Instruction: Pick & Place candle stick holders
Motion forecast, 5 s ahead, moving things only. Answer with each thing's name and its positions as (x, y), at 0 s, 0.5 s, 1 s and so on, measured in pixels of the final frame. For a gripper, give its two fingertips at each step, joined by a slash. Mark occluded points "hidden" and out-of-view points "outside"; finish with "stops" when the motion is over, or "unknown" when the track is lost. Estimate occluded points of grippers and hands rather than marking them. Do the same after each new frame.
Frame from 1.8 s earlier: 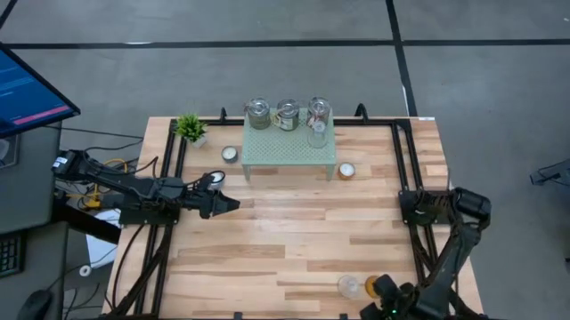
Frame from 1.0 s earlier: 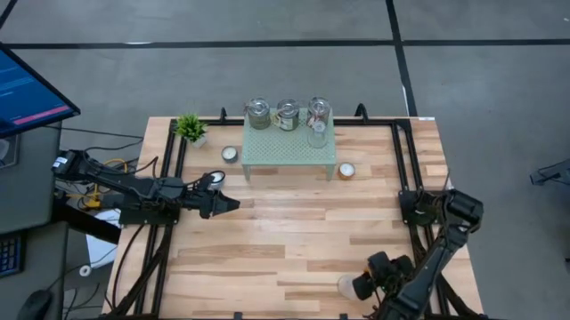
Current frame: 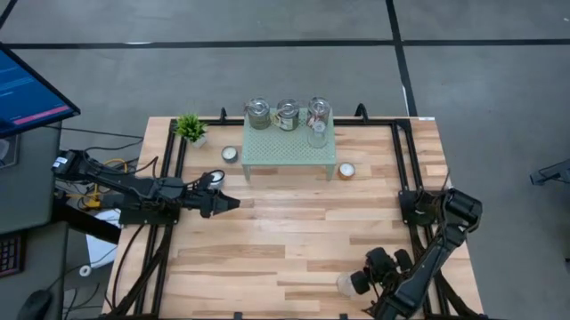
clear glass candlestick holder: (347, 284) (335, 271) (326, 263) hidden (320, 260) stops
robot's right gripper: (368, 262)/(373, 259) (354, 241)/(360, 238) (334, 236)/(339, 232) (313, 226)/(317, 220) (298, 219)/(300, 213) (287, 206)/(288, 200) (284, 175)/(285, 169) (286, 154)/(287, 148) (284, 151)/(285, 145) (284, 147)/(286, 141) (283, 146)/(286, 136)

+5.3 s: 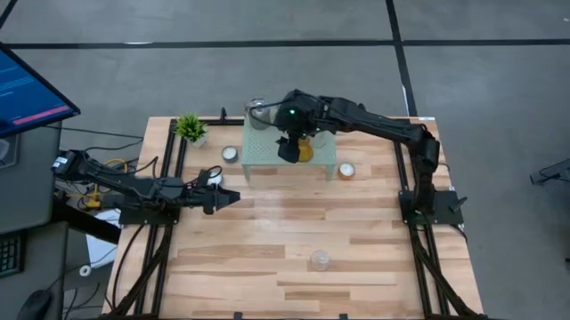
amber glass candlestick holder: (304, 148) (303, 148) (303, 148) (303, 148) (302, 147) (302, 147) (302, 146) (302, 146) (296, 140) (292, 139) (289, 138)
robot's left gripper: (239, 194)/(239, 198) (239, 194)/(239, 198) (240, 195)/(241, 199) (240, 195)/(241, 199) (240, 195)/(239, 198) (226, 196)/(225, 197) stops
robot's right gripper: (277, 142)/(281, 129) (326, 166)/(326, 163) (314, 171)/(314, 171) (305, 160)/(305, 160) (291, 150)/(291, 150) (294, 145)/(294, 145) (309, 155)/(309, 155) (306, 149)/(306, 149) (300, 139)/(300, 139) (297, 139)/(297, 139) (291, 143)/(291, 143)

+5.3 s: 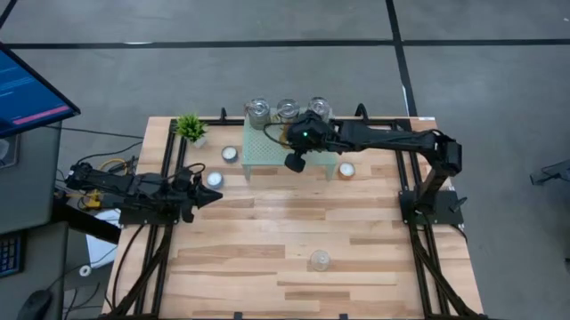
robot's right gripper: (288, 140)/(288, 140) (287, 133)/(287, 133) (286, 125)/(286, 125) (330, 160)/(330, 160) (349, 248)/(351, 244) (323, 276)/(334, 259) (311, 263)/(320, 247) (313, 262)/(319, 251) (314, 262)/(322, 252) (314, 253)/(318, 246) (297, 233)/(301, 226)

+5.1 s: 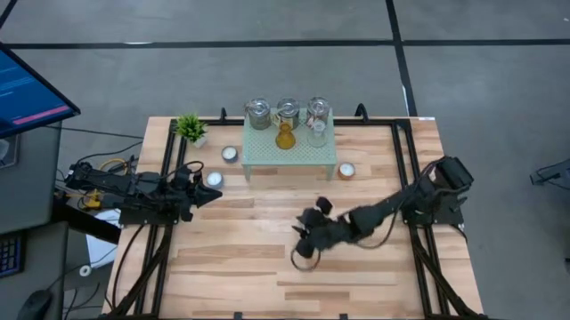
robot's right gripper: (293, 227)/(296, 219) (259, 187)/(262, 179) (238, 158)/(241, 151) (241, 140)/(245, 133) (245, 135)/(249, 128) (247, 134)/(251, 128) (247, 134)/(254, 125) (239, 131)/(246, 117) (250, 141)/(252, 134) (266, 173)/(266, 173) (268, 158)/(268, 158)

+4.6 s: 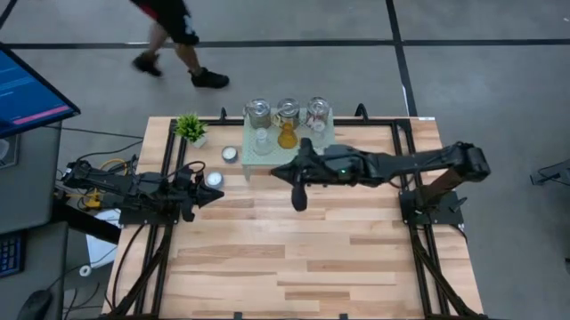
robot's left gripper: (225, 194)/(225, 194) (225, 194)/(225, 194) (225, 194)/(225, 194) (225, 194)/(225, 194) (225, 193)/(225, 194) (225, 193)/(225, 194) (225, 193)/(225, 194) (225, 193)/(225, 193) (225, 191)/(225, 191) (212, 173)/(211, 174) (200, 144)/(200, 144)
robot's right gripper: (270, 172)/(270, 172) (265, 159)/(265, 159) (260, 156)/(260, 156) (263, 147)/(263, 147) (262, 142)/(262, 142) (261, 135)/(261, 135) (265, 138)/(265, 138) (346, 169)/(346, 169) (351, 190)/(356, 185) (371, 184)/(377, 173) (397, 148)/(402, 137)

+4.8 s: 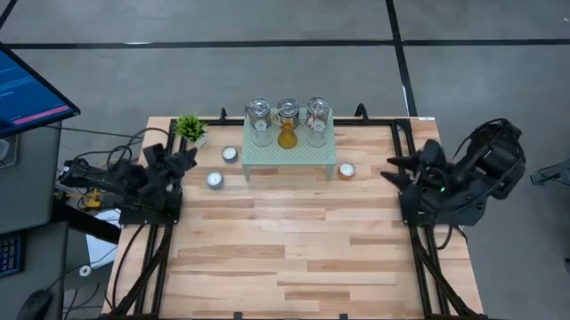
robot's left gripper: (201, 150)/(200, 150) (208, 136)/(208, 136) (223, 143)/(229, 147) (224, 153)/(232, 161) (226, 146)/(230, 160) (230, 141)/(236, 152) (230, 147)/(237, 157) (226, 146)/(234, 156) (226, 142)/(236, 154) stops
robot's right gripper: (381, 171)/(387, 159) (418, 133)/(417, 123) (418, 133)/(416, 124) (416, 139)/(414, 129) (416, 140)/(414, 129) (416, 135)/(414, 124) (416, 134)/(414, 123) (416, 128)/(415, 118) stops

